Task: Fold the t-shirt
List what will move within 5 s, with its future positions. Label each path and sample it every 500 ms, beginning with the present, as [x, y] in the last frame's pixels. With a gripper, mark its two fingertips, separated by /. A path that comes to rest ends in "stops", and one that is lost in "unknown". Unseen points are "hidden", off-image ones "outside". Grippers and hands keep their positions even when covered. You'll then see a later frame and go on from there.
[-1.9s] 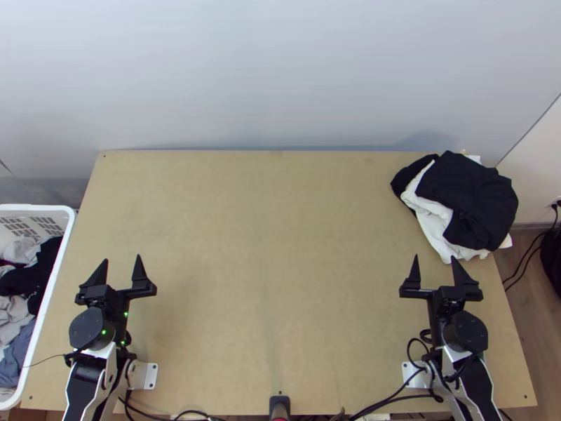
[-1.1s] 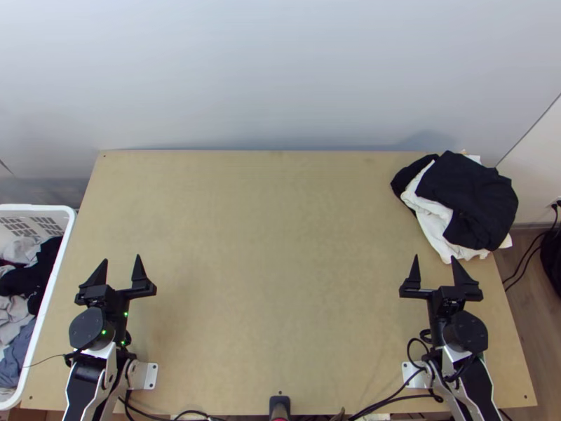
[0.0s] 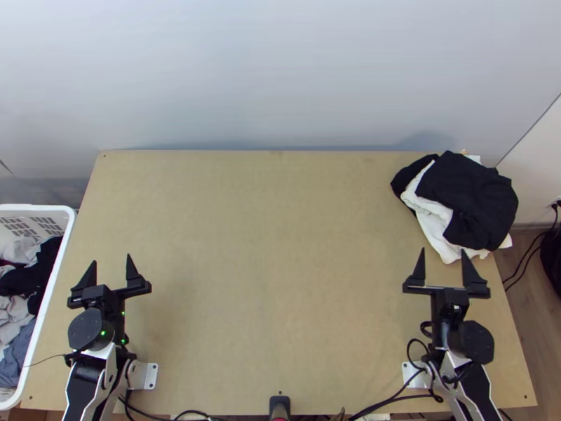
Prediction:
black printed t-shirt: [28, 276] [28, 276] [28, 276] [28, 276] [28, 276] [27, 266] [26, 249] [24, 231] [86, 220] [175, 222] [238, 247]
robot's left gripper: [102, 262]/[136, 257] [73, 255]/[110, 245] [3, 242]/[36, 220] outside/[0, 249] [12, 294]/[23, 268] [34, 293]/[42, 278] [25, 275]/[25, 274] outside [79, 154]/[79, 154] [216, 197]/[216, 197] [318, 245]/[318, 245]
robot's right gripper: [422, 246]/[463, 249] [437, 226]/[484, 229] [431, 209]/[477, 212] [428, 211]/[473, 213] [425, 214]/[469, 214] [419, 210]/[462, 209] [418, 206]/[461, 206] [430, 185]/[475, 187] [451, 175]/[500, 181] [470, 176]/[521, 185] [491, 181]/[541, 195]

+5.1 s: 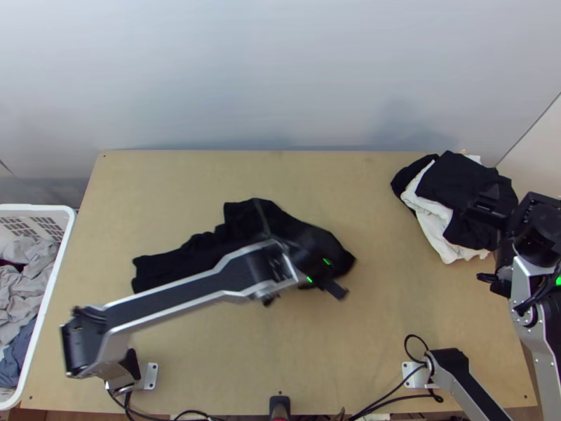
black printed t-shirt: [250, 253] [256, 256] [256, 261] [256, 261] [255, 261] [255, 260] [253, 259] [249, 257] [238, 228] [237, 177] [253, 169]
robot's left gripper: [331, 260]/[332, 260] [316, 249]/[346, 269] [227, 222]/[258, 228] [215, 233]/[243, 237] [230, 230]/[230, 230] [219, 211]/[219, 211] [211, 201]/[211, 201] [206, 198]/[206, 198] [182, 178]/[182, 178] [97, 106]/[97, 106] [42, 76]/[42, 76]
robot's right gripper: [494, 182]/[544, 197] [490, 182]/[538, 197] [452, 184]/[496, 192] [412, 194]/[452, 195] [364, 216]/[398, 213] [326, 240]/[356, 233] [299, 271]/[326, 259] [309, 270]/[311, 269] [333, 226]/[333, 226] [396, 154]/[396, 154] [502, 107]/[502, 107]

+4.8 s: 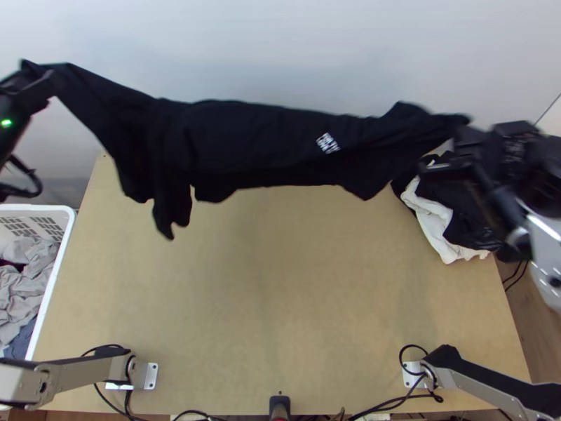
black printed t-shirt: [241, 145] [270, 204] [294, 249] [295, 233] [296, 218] [296, 216] [296, 216] [299, 216] [298, 208] [277, 168] [265, 202]
robot's left gripper: [32, 64]/[32, 64] [127, 158]/[127, 158] [180, 213]/[180, 213] [187, 160]/[187, 160] [187, 164]/[210, 156] [198, 223]/[225, 222] [203, 265]/[230, 270] [224, 262]/[226, 262] [179, 171]/[179, 171] [79, 91]/[79, 91] [3, 109]/[3, 109]
robot's right gripper: [457, 118]/[457, 118] [495, 144]/[496, 144] [422, 209]/[423, 209] [424, 187]/[424, 187] [417, 179]/[418, 179] [408, 177]/[408, 177] [409, 181]/[409, 181] [412, 188]/[412, 188] [434, 165]/[434, 165] [516, 114]/[516, 114] outside

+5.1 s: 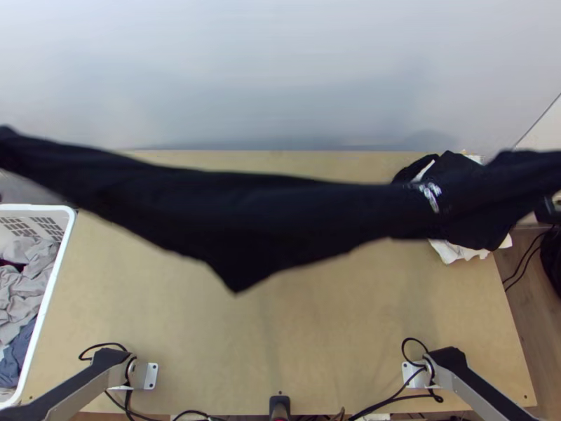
black printed t-shirt: [263, 213] [272, 266] [273, 258] [275, 253] [276, 250] [276, 249] [276, 249] [276, 249] [276, 249] [279, 246] [284, 244]
robot's left gripper: outside [110, 170]/[110, 170] [158, 181]/[158, 181] [164, 167]/[179, 162] [167, 179]/[194, 171] [209, 257]/[237, 264] [225, 305]/[247, 327] [232, 324]/[251, 348] [233, 319]/[242, 327] [231, 288]/[231, 288] [215, 247]/[215, 247]
robot's right gripper: outside [469, 203]/[470, 203] [417, 210]/[417, 210] [411, 193]/[415, 195] [401, 181]/[425, 197] [409, 192]/[434, 210] [416, 202]/[442, 219] [419, 206]/[445, 223] [417, 206]/[444, 223] [406, 217]/[431, 234] [397, 240]/[421, 253]

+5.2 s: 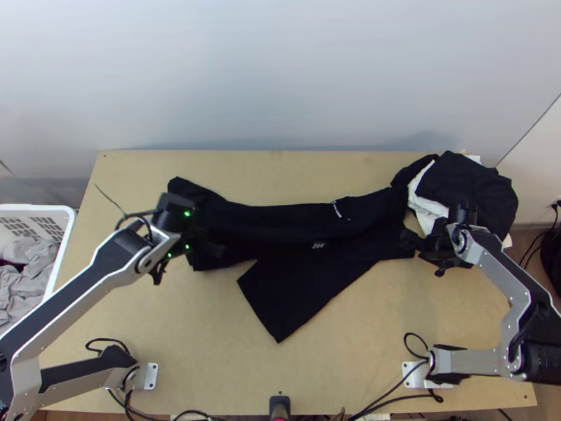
black printed t-shirt: [286, 244] [286, 243] [284, 233] [277, 196] [262, 167] [245, 184] [250, 213] [261, 209] [262, 214] [256, 218] [254, 228]
robot's left gripper: [207, 232]/[207, 232] [199, 223]/[199, 223] [180, 194]/[180, 194] [114, 123]/[114, 123] [9, 76]/[9, 76] outside outside [47, 145]/[47, 145] [143, 135]/[143, 135] [152, 135]/[152, 135] [147, 156]/[164, 149]
robot's right gripper: [397, 243]/[421, 256] [402, 246]/[408, 249] [415, 219]/[415, 219] [463, 137]/[463, 137] [541, 91]/[542, 91] outside outside [542, 123]/[542, 123] [425, 104]/[425, 104] [373, 120]/[373, 120] [345, 131]/[363, 141]

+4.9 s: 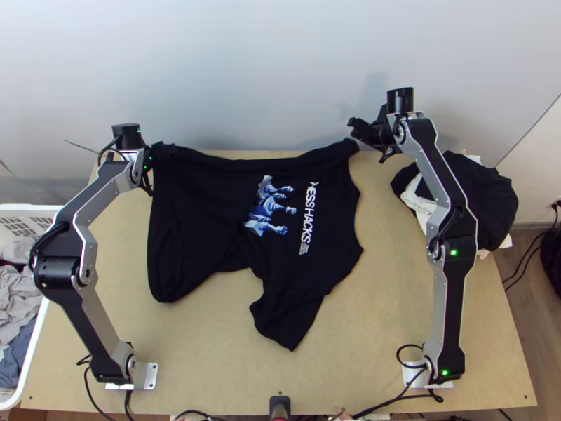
robot's left gripper: [148, 152]/[160, 147] [132, 159]/[155, 148] [135, 221]/[162, 215] [155, 276]/[182, 280] [160, 287]/[179, 291] [163, 271]/[163, 271] [142, 247]/[142, 247] [136, 240]/[136, 240] [134, 237]/[134, 237] [133, 238]/[133, 238] [133, 268]/[133, 268]
robot's right gripper: [352, 132]/[363, 138] [347, 123]/[370, 139] [355, 151]/[382, 162] [352, 201]/[381, 206] [339, 241]/[368, 241] [330, 271]/[358, 270] [313, 309]/[338, 304] [299, 325]/[324, 318] [300, 309]/[312, 304] [325, 301]/[325, 301] [352, 343]/[352, 343]

